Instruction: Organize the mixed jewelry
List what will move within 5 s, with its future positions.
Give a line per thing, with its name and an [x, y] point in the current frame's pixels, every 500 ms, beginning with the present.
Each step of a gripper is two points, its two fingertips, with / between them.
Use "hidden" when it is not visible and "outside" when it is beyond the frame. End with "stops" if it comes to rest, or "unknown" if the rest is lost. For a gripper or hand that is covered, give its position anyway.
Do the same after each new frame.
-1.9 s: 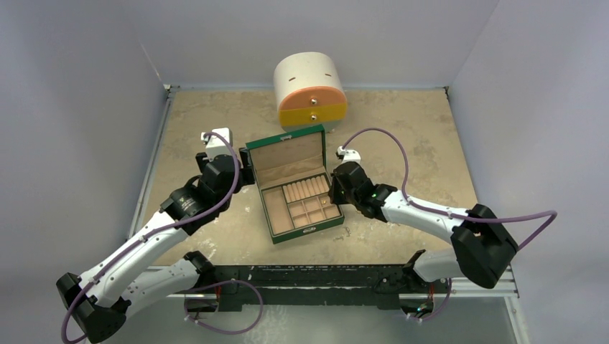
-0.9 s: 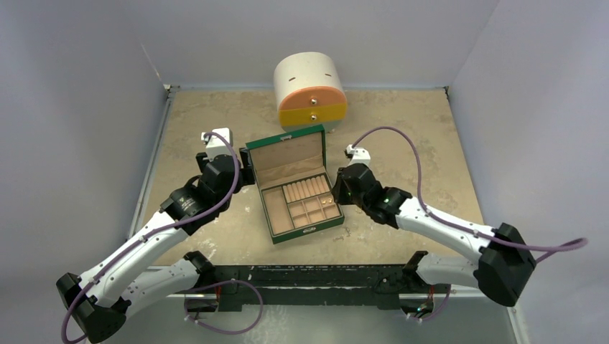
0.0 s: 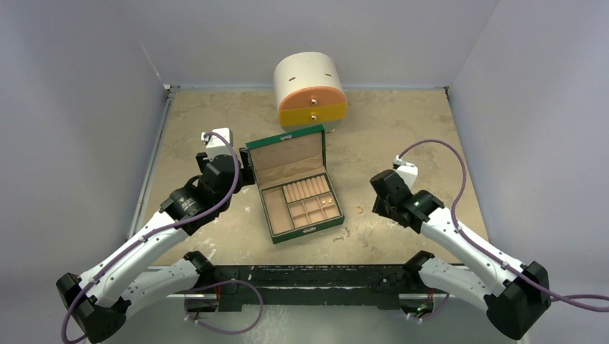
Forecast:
gold ring: hidden [386, 209] [386, 209] [386, 209] [386, 209] hidden hidden hidden [328, 182] [310, 182] [306, 184]
robot's left gripper: [223, 166]/[248, 164] [222, 166]/[248, 164] [222, 166]/[248, 164] [222, 166]/[247, 164] [222, 166]/[247, 164] [222, 166]/[248, 164] [226, 166]/[254, 163] [256, 168]/[279, 165] [284, 179]/[298, 177] [296, 184]/[305, 183] [302, 184]/[307, 183]
robot's right gripper: [378, 205]/[387, 208] [389, 201]/[397, 205] [389, 199]/[394, 202] [388, 201]/[392, 204] [389, 204]/[391, 206] [391, 203]/[391, 203] [391, 187]/[391, 187] [357, 174]/[357, 174] [327, 183]/[327, 183] [313, 181]/[313, 181] [308, 184]/[308, 184]

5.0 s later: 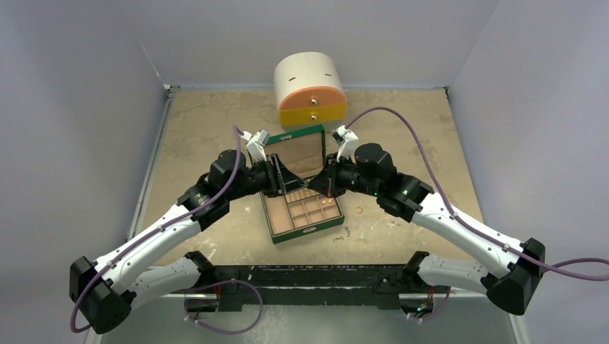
robot's right gripper: [308, 184]/[308, 184] [309, 181]/[309, 181] [309, 181]/[309, 181] [309, 181]/[315, 179] [316, 184]/[324, 179] [315, 183]/[318, 178] [310, 184]/[311, 180] stops

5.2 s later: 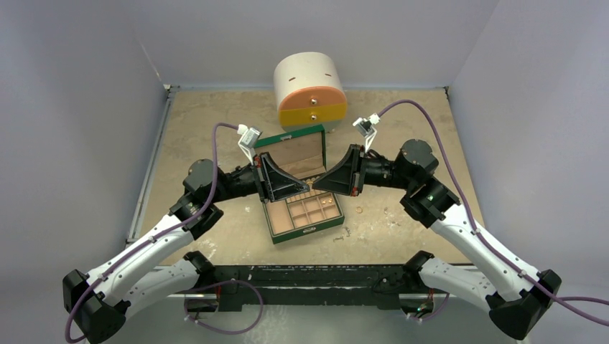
robot's left gripper: [309, 186]/[309, 186] [308, 181]/[310, 183] [283, 175]/[292, 176] [240, 171]/[257, 171] [228, 174]/[250, 173] stops
robot's right gripper: [313, 184]/[313, 183] [314, 184]/[314, 184] [318, 172]/[318, 172] [316, 182]/[316, 182] [315, 184]/[315, 184] [311, 186]/[311, 186] [309, 187]/[309, 187] [307, 186]/[312, 185] [331, 180]/[338, 180] [362, 205]/[370, 206] [361, 209]/[367, 210]

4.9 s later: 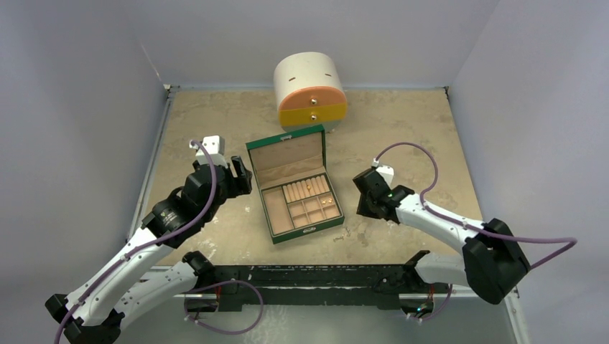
thin gold ring: hidden hidden hidden hidden hidden hidden [351, 181] [320, 177] [308, 182] [302, 185] [301, 185]
robot's left gripper: [227, 174]/[250, 172] [227, 174]/[249, 172] [227, 174]/[249, 172] [227, 174]/[249, 172] [227, 174]/[249, 172] [227, 174]/[250, 172] [248, 177]/[267, 177] [280, 180]/[292, 181] [293, 184]/[299, 185] [298, 186]/[302, 187] [300, 186]/[301, 186]
robot's right gripper: [361, 209]/[368, 211] [362, 209]/[367, 210] [361, 208]/[366, 209] [361, 206]/[364, 207] [363, 207]/[363, 207] [365, 202]/[365, 202] [356, 176]/[356, 176] [323, 174]/[323, 174] [308, 181]/[308, 181] [305, 181]/[305, 181] [303, 183]/[303, 183]

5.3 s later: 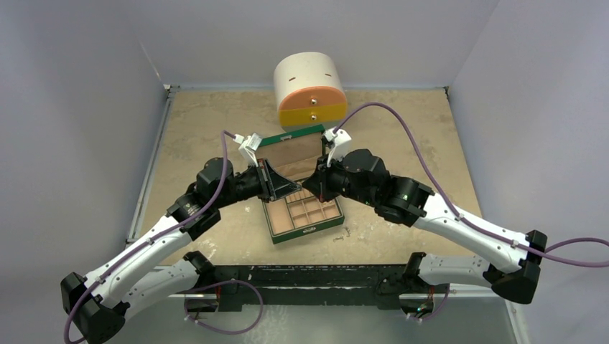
robot's left gripper: [300, 186]/[301, 186] [301, 185]/[301, 185] [301, 189]/[301, 189] [302, 190]/[302, 190] [302, 190]/[302, 191] [302, 190]/[302, 190] [302, 189]/[302, 190] [281, 177]/[287, 182] [246, 175]/[258, 176] [233, 179]/[246, 180] [232, 178]/[245, 179]
robot's right gripper: [303, 183]/[303, 183] [307, 187]/[313, 183] [313, 184]/[317, 179] [307, 192]/[308, 187] [305, 191]/[306, 186] [304, 188]/[305, 187] [304, 188]/[304, 188] [309, 176]/[309, 176] [307, 178]/[307, 178] [306, 185]/[306, 185] [301, 189]/[301, 189]

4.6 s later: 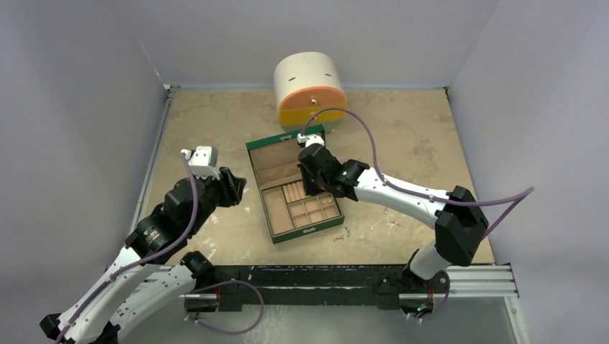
robot's right gripper: [305, 186]/[305, 186] [301, 190]/[301, 190] [300, 191]/[300, 191] [298, 191]/[299, 190] [301, 183]/[309, 182] [335, 203]/[344, 202] [349, 226]/[356, 227] [345, 228]/[352, 228] [346, 229]/[350, 229] [348, 229]/[348, 229] [353, 225]/[353, 225]

